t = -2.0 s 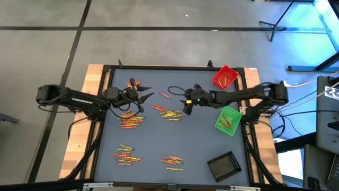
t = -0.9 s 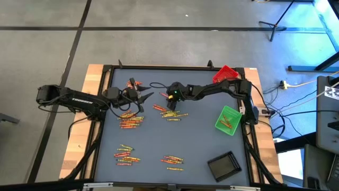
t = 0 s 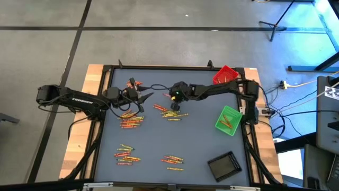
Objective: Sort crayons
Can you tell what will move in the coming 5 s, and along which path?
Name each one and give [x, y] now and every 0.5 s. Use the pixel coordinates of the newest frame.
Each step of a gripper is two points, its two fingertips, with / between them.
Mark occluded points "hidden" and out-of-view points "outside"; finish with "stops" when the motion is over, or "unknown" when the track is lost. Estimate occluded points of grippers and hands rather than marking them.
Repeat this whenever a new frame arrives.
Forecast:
pinkish red crayon: [169, 96] [182, 105] [199, 117] [214, 139] [222, 160] stops
robot's left gripper: [152, 88]/[154, 93] [152, 88]/[154, 93] [152, 88]/[154, 93] [152, 87]/[154, 92] [152, 88]/[154, 92] [153, 89]/[154, 94] [153, 90]/[154, 94] [154, 94]/[155, 98] [156, 98]/[157, 102] stops
robot's right gripper: [172, 98]/[172, 97] [184, 106]/[184, 106] [203, 118]/[203, 118] [219, 140]/[219, 139] [229, 164]/[229, 163] [228, 165]/[228, 164] [226, 165]/[228, 160] [200, 130]/[201, 124] [190, 117]/[190, 111] [185, 114]/[185, 110] [182, 114]/[182, 111]

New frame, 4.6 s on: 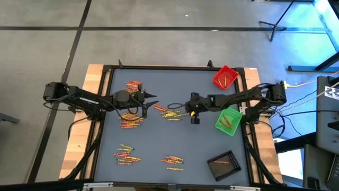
yellow crayon: [181, 115] [181, 115] [181, 115] [180, 115] [180, 113] [189, 97] [204, 82] [217, 78] [221, 80] hidden [222, 82]
robot's right gripper: [186, 112]/[186, 109] [181, 113]/[181, 109] [184, 117]/[184, 114] [184, 115]/[184, 115] [184, 113]/[184, 113] [192, 103]/[192, 102] [208, 83]/[208, 82] [223, 77]/[224, 77] [224, 80]/[225, 79] [210, 84]/[213, 81] [193, 94]/[195, 89]

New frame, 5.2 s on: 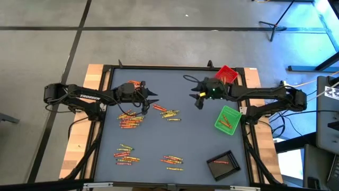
yellow crayon: [174, 119] [174, 119] [174, 119] [174, 119] [174, 120] [174, 120] [180, 111] [193, 94] [201, 89] [209, 85] [217, 81]
robot's right gripper: [189, 96]/[191, 91] [179, 111]/[179, 106] [176, 120]/[176, 115] [176, 121]/[176, 116] [176, 122]/[176, 119] [176, 121]/[176, 120] [180, 113]/[181, 112] [193, 94]/[193, 94] [210, 77]/[210, 77] [223, 75]/[224, 75] [223, 80]/[225, 79]

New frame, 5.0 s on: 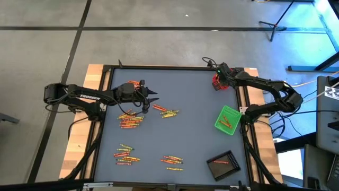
yellow crayon: [173, 112] [173, 112] [173, 112] [173, 112] [173, 112] [173, 112] [173, 112] [173, 112] [173, 111] [176, 108] [186, 95]
robot's right gripper: [223, 80]/[225, 79] [214, 82]/[219, 78] [204, 78]/[208, 75] [185, 97]/[186, 91] [178, 109]/[178, 103] [177, 112]/[176, 106] [178, 114]/[177, 108] [177, 113]/[177, 109] [177, 111]/[177, 110] [178, 109]/[178, 108] [190, 97]/[190, 96]

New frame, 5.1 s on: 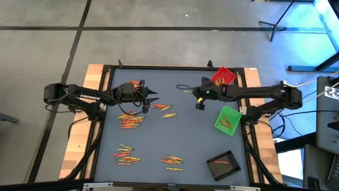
yellow crayon: [189, 92] [210, 75] [218, 78] hidden hidden hidden hidden [220, 82] stops
robot's right gripper: [193, 93]/[193, 92] [213, 77]/[214, 77] [223, 79]/[224, 79] [220, 82]/[225, 79] [193, 88]/[196, 83] [178, 110]/[178, 103] [175, 121]/[174, 114] [173, 121]/[172, 114] [173, 120]/[172, 113] [173, 126]/[172, 119] [174, 123]/[174, 121]

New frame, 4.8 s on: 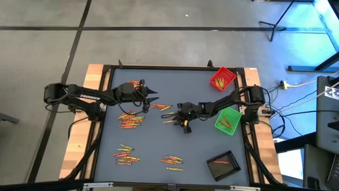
yellow crayon: [170, 121] [176, 114] [183, 106] [202, 90] [217, 79] [218, 81] stops
robot's right gripper: [174, 124]/[173, 120] [174, 120]/[174, 120] [182, 111]/[182, 111] [207, 92]/[208, 92] [225, 83]/[226, 83] [223, 83]/[224, 82] [213, 84]/[217, 80] [190, 97]/[192, 91] [178, 109]/[178, 103] [172, 114]/[172, 108] [171, 117]/[170, 112]

